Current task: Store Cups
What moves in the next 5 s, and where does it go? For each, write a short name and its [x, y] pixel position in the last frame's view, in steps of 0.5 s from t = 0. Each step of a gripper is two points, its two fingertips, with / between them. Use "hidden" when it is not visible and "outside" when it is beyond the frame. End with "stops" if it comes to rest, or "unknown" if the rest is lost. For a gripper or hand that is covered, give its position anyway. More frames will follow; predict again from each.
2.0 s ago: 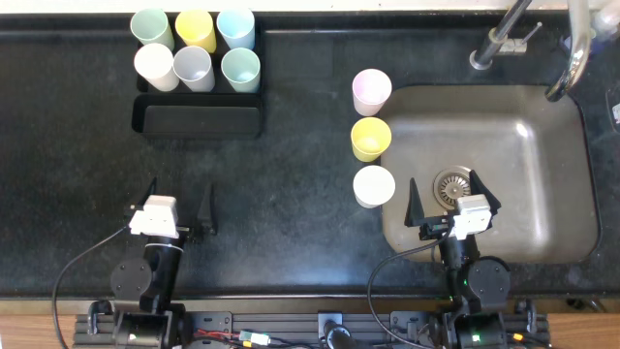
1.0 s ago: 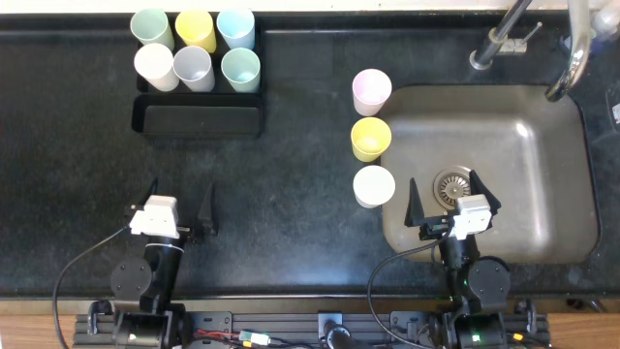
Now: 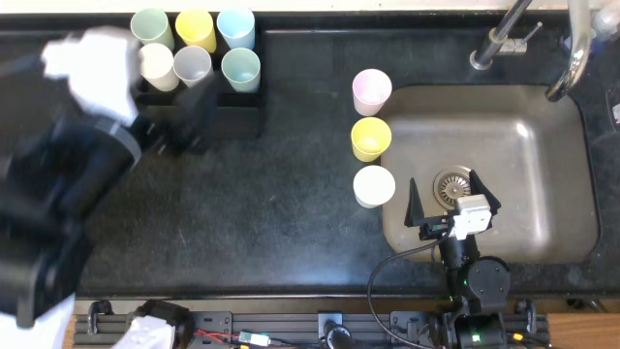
pink cup: [371, 92] [372, 92] [372, 92] [373, 92] [334, 68] [160, 27] [136, 115] [144, 115] [148, 112] [148, 110] [149, 107]
left gripper: [131, 53]/[215, 68] [206, 63]/[266, 79] [281, 73]/[318, 90] [356, 82]/[369, 101] [317, 61]/[328, 76] [137, 21]/[145, 37] [127, 105]/[136, 117] [136, 107]/[145, 118] [167, 108]/[177, 123] [238, 114]/[250, 134] [310, 120]/[323, 145]

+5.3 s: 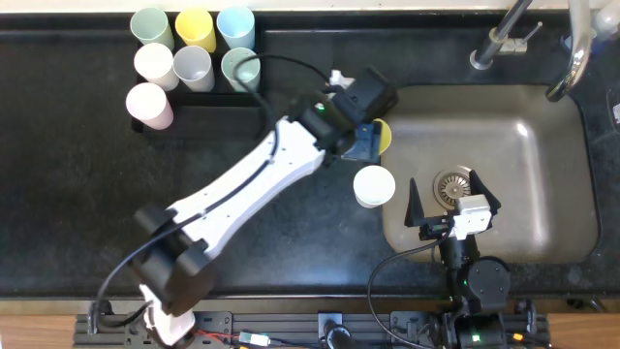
yellow cup: [370, 139] [368, 140] [325, 86] [220, 98] [184, 104] [192, 106] stops
left gripper: [353, 124]/[367, 152] [352, 131]/[361, 143] [306, 78]/[316, 94] [209, 97]/[218, 112] [177, 105]/[185, 119] [184, 104]/[191, 120] [107, 97]/[148, 97] [74, 121]/[142, 112] [149, 170]/[206, 174] [160, 178]/[215, 182] [160, 178]/[215, 182]

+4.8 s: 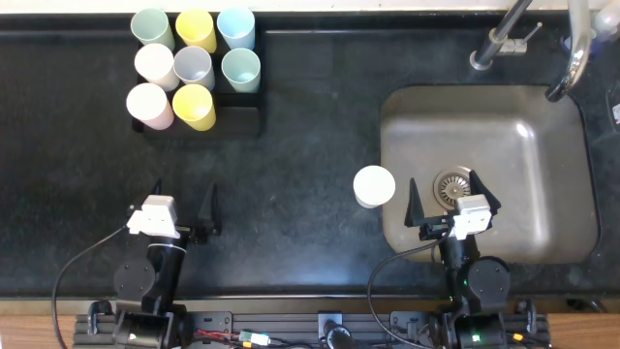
white cup: [374, 186] [374, 186] [374, 186] [374, 186] [366, 175] [328, 119] [290, 64] [254, 92] [239, 107] [238, 111] [237, 112]
right gripper: [412, 177]/[472, 170] [414, 173]/[473, 167] [411, 172]/[469, 169] [390, 181]/[442, 183] [379, 169]/[414, 170] [344, 119]/[370, 121] [309, 70]/[325, 72] [261, 95]/[280, 94] [242, 108]/[261, 105] [241, 112]/[261, 109] [295, 122]/[329, 117]

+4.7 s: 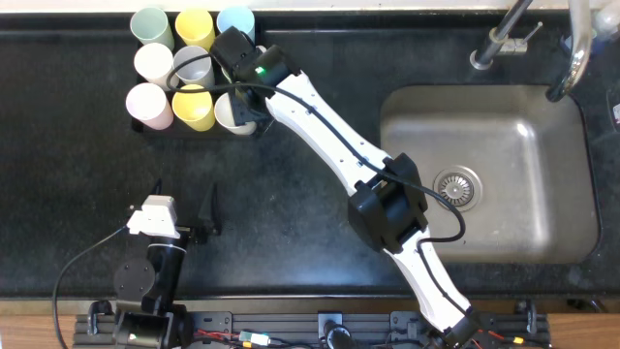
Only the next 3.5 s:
right gripper: [240, 114]/[261, 111] [332, 126]/[375, 122] [411, 141]/[473, 135] [422, 162]/[484, 154] [415, 175]/[473, 167] [413, 176]/[468, 172] stops

